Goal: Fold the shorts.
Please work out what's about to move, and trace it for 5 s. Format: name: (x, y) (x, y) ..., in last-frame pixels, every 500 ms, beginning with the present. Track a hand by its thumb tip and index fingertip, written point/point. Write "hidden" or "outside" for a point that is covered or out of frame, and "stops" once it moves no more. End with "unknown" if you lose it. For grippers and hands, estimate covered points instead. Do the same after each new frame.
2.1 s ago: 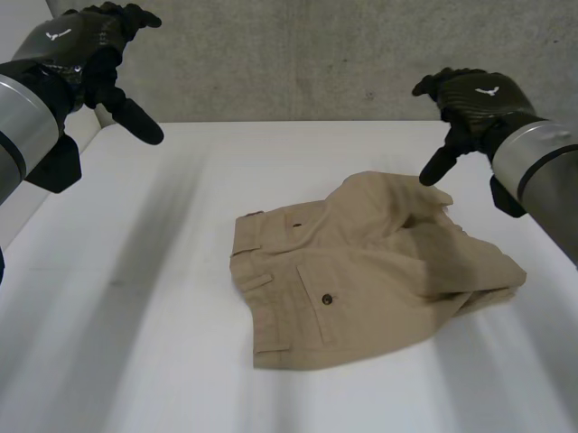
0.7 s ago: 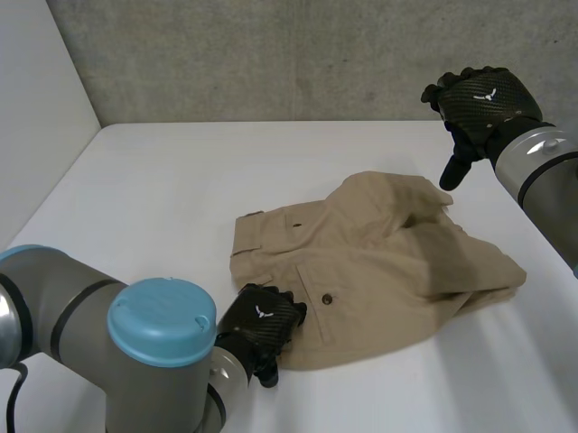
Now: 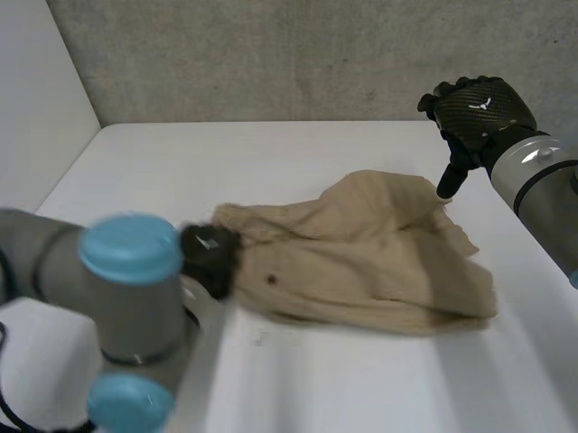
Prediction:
khaki shorts: (359, 255) (172, 221) (298, 307) (297, 306) (297, 305) (293, 284) (288, 249) (283, 243) (279, 243) (284, 239) (278, 237)
left robot hand: (222, 294)/(239, 244) (144, 41)/(140, 5) (401, 279)/(458, 185) (322, 341)/(365, 253) (242, 403)/(272, 320) (209, 353)/(232, 284) (206, 229)/(228, 179) (193, 268)/(211, 215) (183, 324)/(197, 268) (193, 282)/(204, 244) (215, 275)/(230, 221)
right robot hand: (443, 194)/(421, 107) (443, 191)/(421, 104) (491, 158)/(480, 65) (462, 207)/(442, 142) (432, 257)/(404, 218) (404, 272)/(378, 242) (377, 264)/(359, 230) (372, 251)/(360, 218) (373, 242)/(365, 211) (376, 251)/(360, 217) (375, 256)/(360, 222)

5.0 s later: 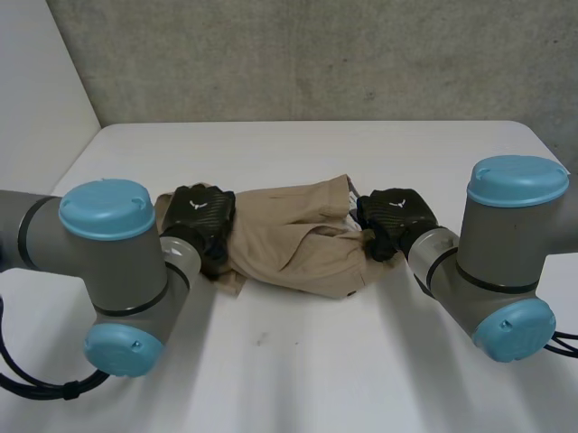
khaki shorts: (278, 237) (308, 251) (339, 265) (356, 272) (354, 270) (336, 209) (312, 134) (310, 138) (297, 123) (316, 217) (318, 289)
left robot hand: (215, 275)/(230, 221) (226, 308)/(242, 255) (237, 342)/(253, 288) (251, 347)/(264, 298) (270, 309)/(274, 271) outside outside (161, 32)/(161, 13) (163, 104)/(166, 77) (168, 286)/(191, 239) (188, 414)/(243, 332)
right robot hand: (375, 256)/(360, 222) (392, 242)/(371, 202) (409, 227)/(381, 182) (419, 221)/(387, 171) (418, 226)/(387, 173) (455, 154)/(429, 111) (486, 64)/(468, 32) (422, 76)/(406, 35) (418, 112)/(402, 63) (447, 260)/(419, 218) (477, 339)/(439, 299)

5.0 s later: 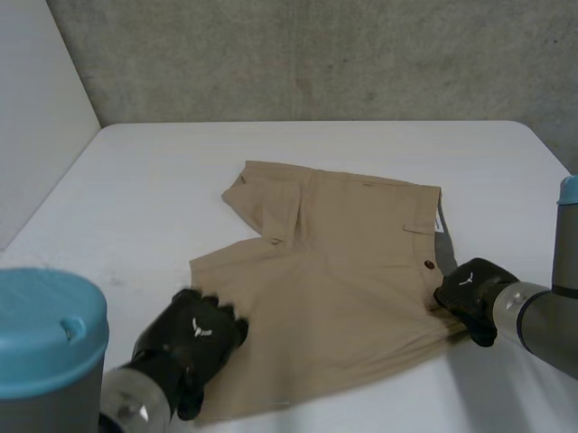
khaki shorts: (318, 289) (318, 289) (318, 289) (317, 288) (315, 286) (315, 284) (312, 276) (310, 276) stops
left robot hand: (188, 414)/(243, 332) (230, 282)/(275, 213) (265, 232)/(308, 190) (264, 230)/(299, 201) (253, 223)/(295, 182) (261, 233)/(299, 197) (235, 219)/(262, 183) (213, 210)/(236, 157) (201, 224)/(223, 185) (190, 237)/(210, 213) (204, 230)/(226, 194)
right robot hand: (477, 339)/(439, 299) (471, 342)/(431, 300) (470, 347)/(428, 303) stops

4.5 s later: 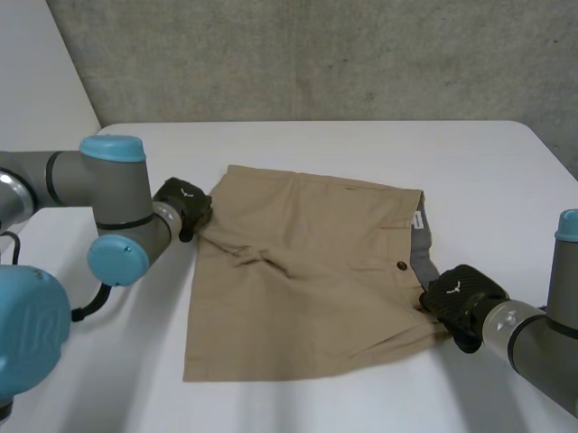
khaki shorts: (307, 276) (307, 277) (306, 277) (305, 277) (305, 277) (305, 277) (305, 277) (305, 277) (309, 266) (315, 272) (328, 280)
left robot hand: (190, 237)/(210, 213) (204, 230)/(226, 194) (202, 228)/(222, 190) (188, 231)/(208, 186) (189, 273)/(212, 214) (198, 318)/(220, 254) (207, 348)/(228, 283) (216, 378)/(236, 311) (202, 349)/(225, 292) (163, 367)/(197, 301) (171, 311)/(197, 254)
right robot hand: (466, 347)/(424, 301) (466, 348)/(424, 302) (466, 349)/(423, 303) (467, 347)/(424, 301) (461, 336)/(416, 279) (453, 331)/(411, 271) (448, 331)/(413, 281) (442, 332)/(415, 291) (441, 333)/(417, 295) (456, 339)/(430, 303) (468, 314)/(451, 280)

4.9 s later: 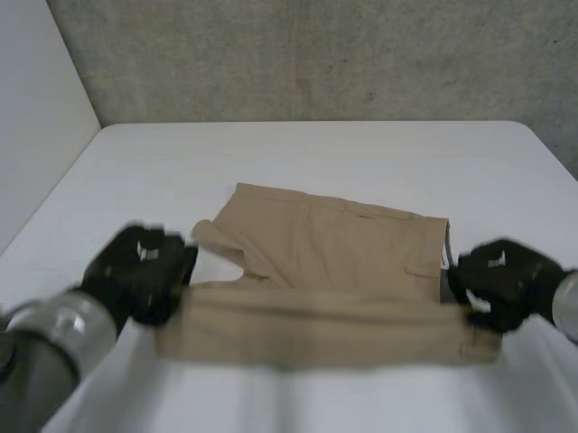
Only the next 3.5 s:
khaki shorts: (328, 284) (330, 263) (332, 242) (321, 240) (307, 243) (302, 246) (308, 250) (310, 253)
left robot hand: (166, 318)/(191, 262) (192, 284)/(219, 223) (219, 250)/(247, 185) (219, 221)/(242, 149) (212, 193)/(228, 112) (235, 212)/(248, 131) (272, 261)/(290, 188) (265, 253)/(287, 181)
right robot hand: (471, 318)/(453, 287) (457, 298)/(439, 251) (442, 278)/(425, 215) (387, 276)/(358, 209) (323, 278)/(279, 211) (302, 272)/(262, 206) (343, 253)/(317, 190) (364, 244)/(332, 178)

